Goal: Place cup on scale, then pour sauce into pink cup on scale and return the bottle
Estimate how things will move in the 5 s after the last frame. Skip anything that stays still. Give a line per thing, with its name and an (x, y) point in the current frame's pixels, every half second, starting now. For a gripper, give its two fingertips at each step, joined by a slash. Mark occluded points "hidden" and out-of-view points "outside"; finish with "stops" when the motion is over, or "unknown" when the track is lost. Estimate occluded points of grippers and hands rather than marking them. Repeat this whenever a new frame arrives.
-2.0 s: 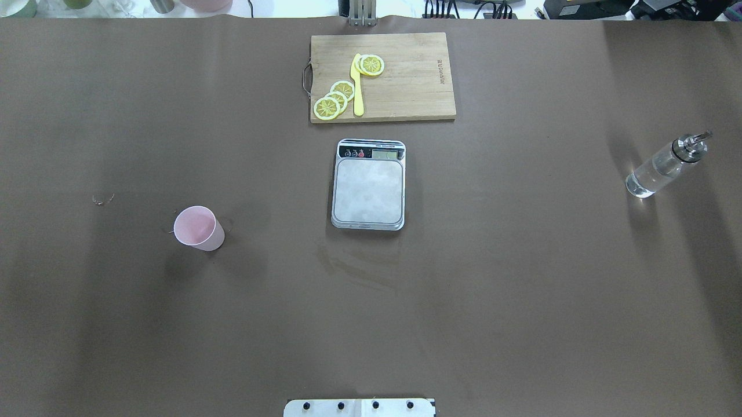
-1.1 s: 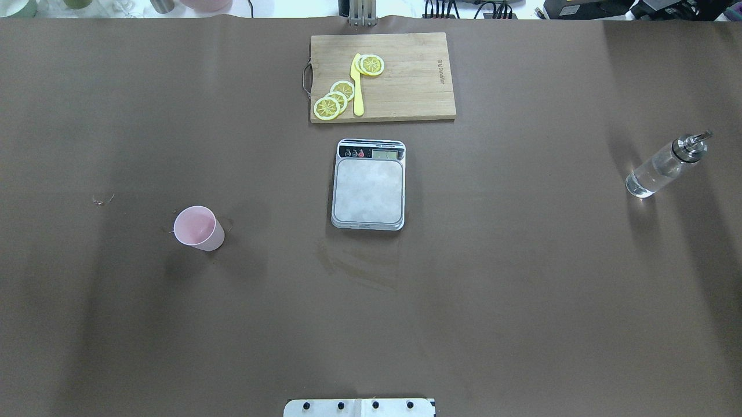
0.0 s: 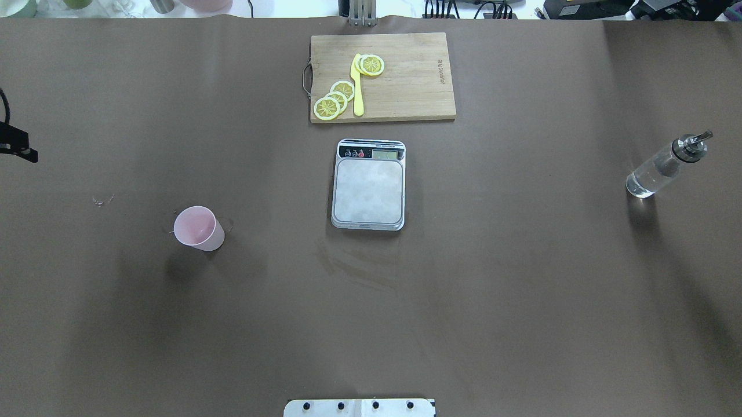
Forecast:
pink plastic cup: (199, 228) (199, 228) (199, 228) (199, 228) (199, 228) (199, 228) (199, 228) (200, 229) (204, 234) (220, 228) (263, 207)
robot's left gripper: outside/(35, 159) (68, 173)/(118, 158) (109, 195)/(159, 179) (130, 216)/(178, 202) (138, 230)/(182, 216) (144, 237)/(185, 224) (154, 247)/(190, 236) (169, 247)/(196, 239) (186, 243)/(188, 242) (200, 239)/(202, 239) (239, 222)/(240, 221)
robot's right gripper: outside (726, 179)/outside (732, 188)/outside (733, 163)/outside (708, 168)/outside (704, 171)/outside (693, 176)/(739, 180) (681, 182)/(730, 179) (680, 184)/(727, 179) (661, 180)/(701, 173) (657, 188)/(701, 178)

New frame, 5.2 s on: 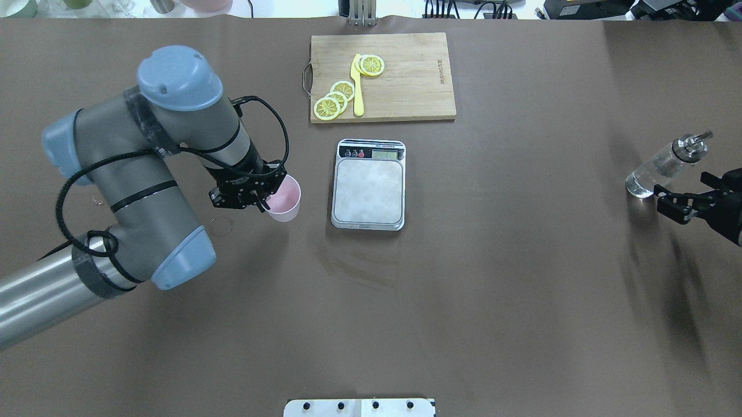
pink plastic cup: (281, 198) (323, 174) (351, 159) (367, 159) (374, 168) (379, 177) stops
robot's left gripper: (262, 209)/(264, 208) (308, 184)/(310, 183) (335, 170)/(336, 169) (352, 169)/(353, 168) (370, 186)/(371, 185) (369, 191)/(370, 190) (365, 193)/(372, 187) (342, 195)/(377, 169) (275, 181)/(324, 163) (163, 147)/(216, 141) (50, 117)/(105, 119)
robot's right gripper: (656, 188)/(700, 176) (653, 184)/(697, 172) (646, 182)/(688, 169) (652, 184)/(693, 171) (652, 172)/(693, 160) (647, 164)/(688, 153) stops

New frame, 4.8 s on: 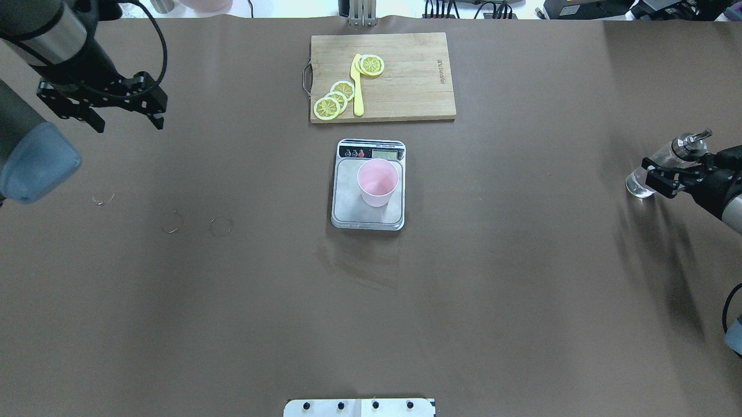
clear glass bottle with metal spout: (665, 166) (665, 166) (665, 166) (664, 167) (657, 133) (627, 91) (588, 56) (541, 61) (508, 92) (481, 115) (464, 135)
robot's left gripper: (101, 128)/(156, 125) outside/(38, 119) outside outside outside outside outside outside outside stops
robot's right gripper: (644, 161)/(684, 150) (640, 163)/(680, 152) (645, 167)/(679, 158) (648, 167)/(676, 159) (639, 136)/(670, 126) (606, 98)/(639, 87) (567, 60)/(602, 48) (521, 70)/(556, 52) (487, 103)/(515, 78) (466, 128)/(486, 102) (457, 145)/(470, 119)

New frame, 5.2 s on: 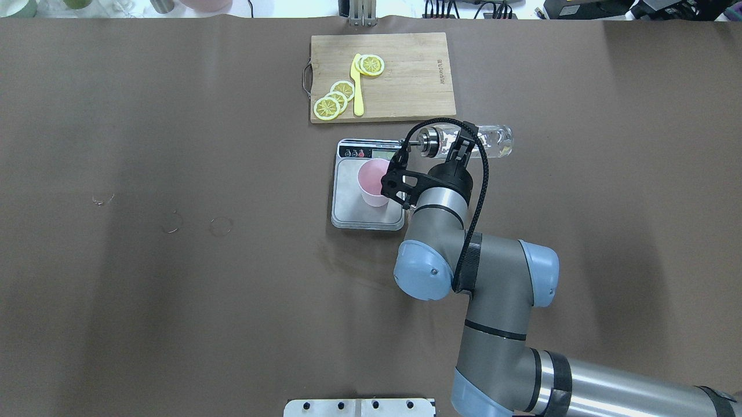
clear glass bottle with metal spout: (463, 141) (460, 151) (458, 155) (459, 150) (461, 145) (459, 143) (458, 141) (507, 120) (579, 117) (635, 126) (662, 133)
robot's right gripper: (456, 152)/(467, 126) (454, 162)/(462, 136) (452, 166)/(457, 140) (455, 164)/(457, 138) (458, 156)/(457, 129) (457, 155)/(458, 129) (446, 151)/(459, 125) (492, 128)/(519, 101) (562, 125)/(598, 106) (619, 133)/(657, 122) (645, 128)/(679, 123)

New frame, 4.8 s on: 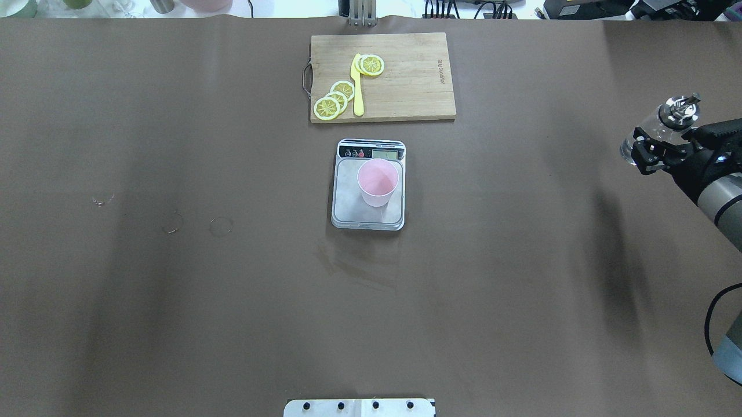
clear glass bottle with metal spout: (659, 131) (666, 135) (659, 140) (651, 145) (648, 148) (648, 145) (649, 146) (648, 145) (647, 147) stops
robot's right gripper: (637, 131)/(673, 124) (647, 132)/(679, 130) (640, 139)/(671, 137) (635, 144)/(664, 143) (631, 147)/(660, 146) (631, 145)/(660, 144) (631, 145)/(660, 144) (631, 145)/(660, 143) (622, 142)/(659, 140) (622, 142)/(662, 140) (624, 147)/(665, 145)

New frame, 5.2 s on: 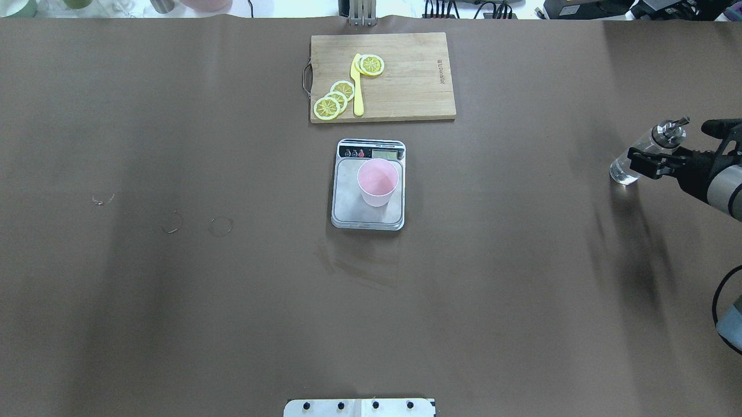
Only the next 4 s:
robot's right gripper: (629, 152)/(671, 150) (647, 173)/(690, 171) (670, 189)/(716, 187) (711, 136)/outside outside outside outside outside outside

